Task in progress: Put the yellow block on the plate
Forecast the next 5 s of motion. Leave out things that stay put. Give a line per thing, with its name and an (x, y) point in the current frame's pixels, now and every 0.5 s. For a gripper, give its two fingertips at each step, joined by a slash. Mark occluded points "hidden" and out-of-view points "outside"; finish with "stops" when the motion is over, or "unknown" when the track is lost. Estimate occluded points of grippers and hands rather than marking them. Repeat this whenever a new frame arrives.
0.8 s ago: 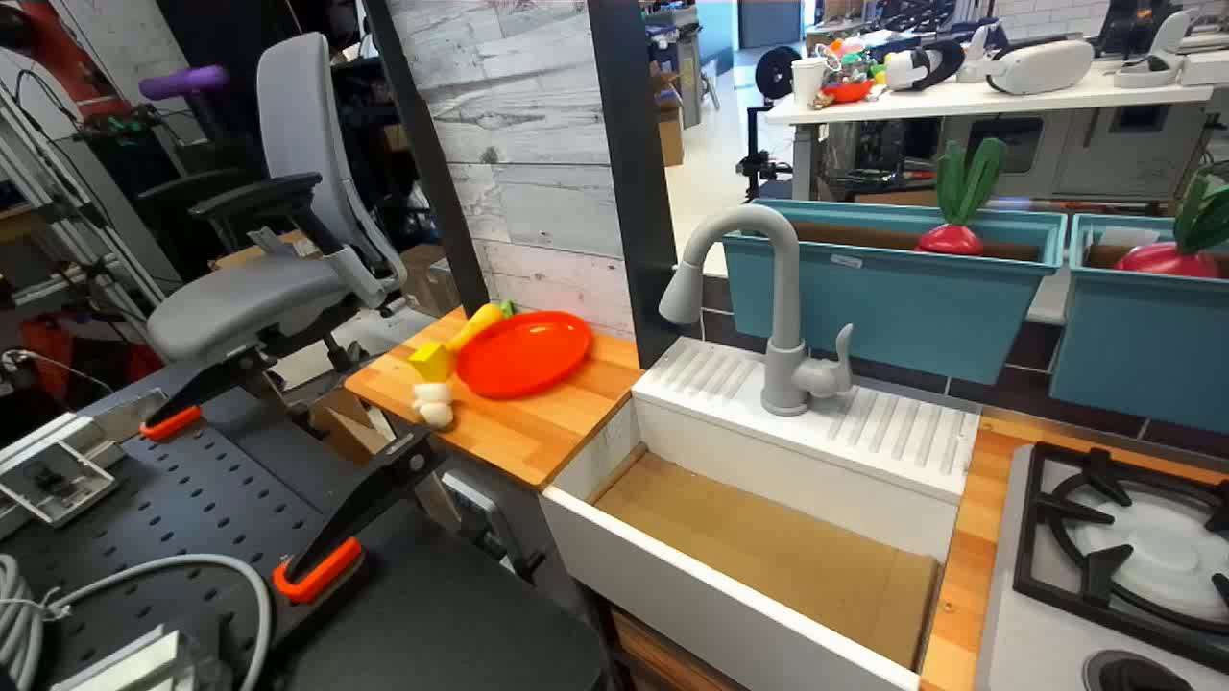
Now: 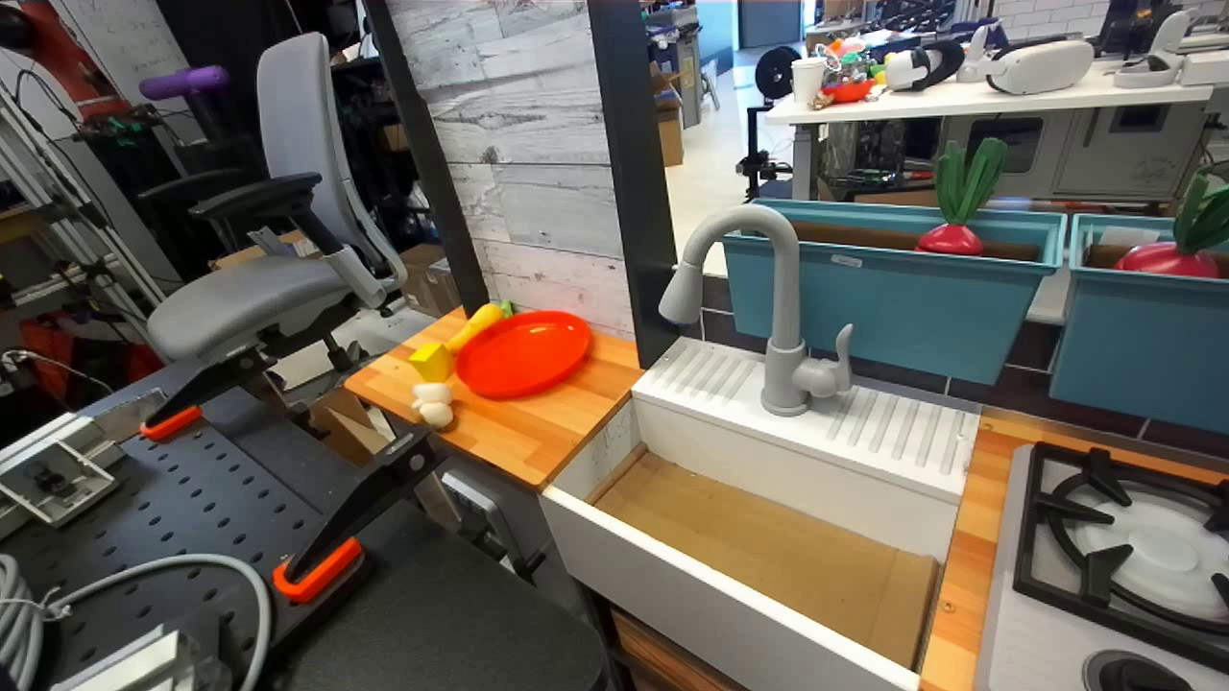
black two-finger gripper: outside outside outside (222, 182)/(277, 172) (265, 231)/(321, 226) (308, 281)/(364, 281) (345, 343)/(396, 342) (373, 356)/(420, 360) (390, 358)/(427, 362) (404, 360)/(430, 361) (423, 358)/(442, 358)

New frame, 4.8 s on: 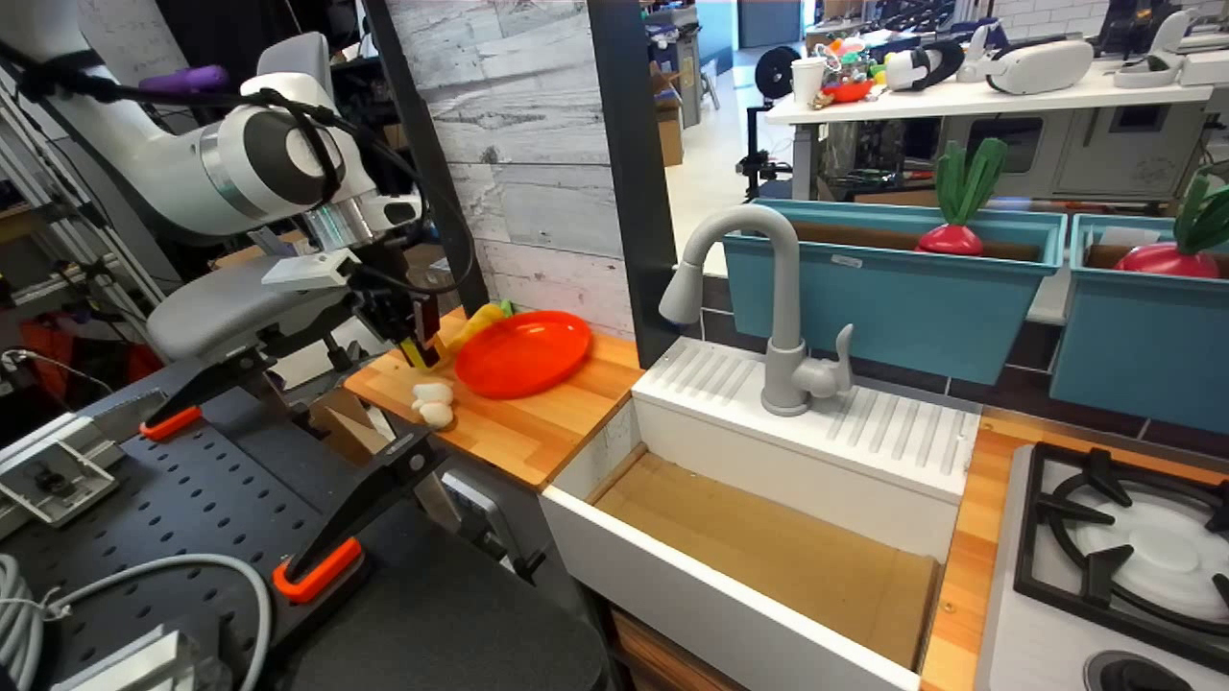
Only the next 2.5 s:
yellow block: (424, 353) (449, 344) (474, 335) (498, 332) (519, 346) (530, 349)
black two-finger gripper: (413, 361)/(432, 361) (438, 353)/(457, 354) (464, 346)/(483, 347) (488, 343)/(507, 345) (508, 356)/(526, 359) (519, 357)/(538, 359)

